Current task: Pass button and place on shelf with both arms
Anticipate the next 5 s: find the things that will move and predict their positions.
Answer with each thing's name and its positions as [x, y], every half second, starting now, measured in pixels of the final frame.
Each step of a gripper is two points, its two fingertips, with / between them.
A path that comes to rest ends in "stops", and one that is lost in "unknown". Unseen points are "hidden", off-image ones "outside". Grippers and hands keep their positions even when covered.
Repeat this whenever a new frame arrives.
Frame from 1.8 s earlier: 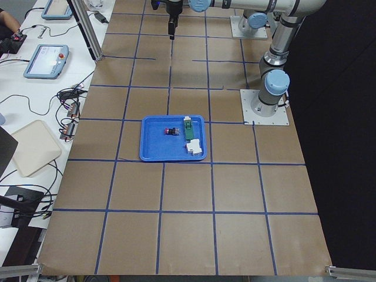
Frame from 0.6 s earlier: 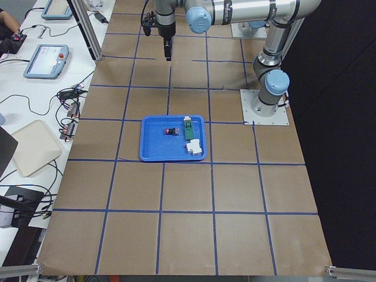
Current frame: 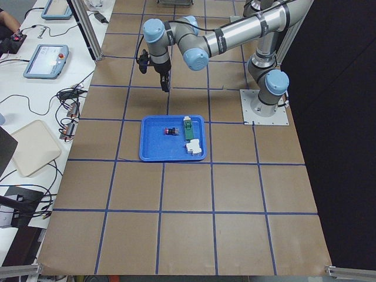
red and black push button: [172, 132] [172, 132] [171, 132] [171, 132] [171, 132] [159, 117] [154, 83] [154, 42] [154, 19] hidden hidden
robot's left gripper: [168, 92]/[168, 78] [171, 120]/[172, 106] [175, 133]/[175, 119] [177, 136]/[177, 123] [176, 135]/[177, 128] [162, 125]/[165, 119] [153, 86]/[158, 82] [158, 42]/[165, 39] [164, 15]/[170, 14] outside outside

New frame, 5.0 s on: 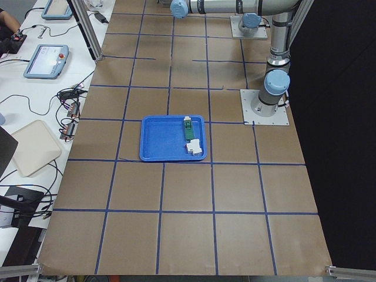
robot's left gripper: outside outside outside outside outside outside outside outside [177, 22]/[191, 13] [177, 38]/[188, 26] [179, 43]/[182, 30]

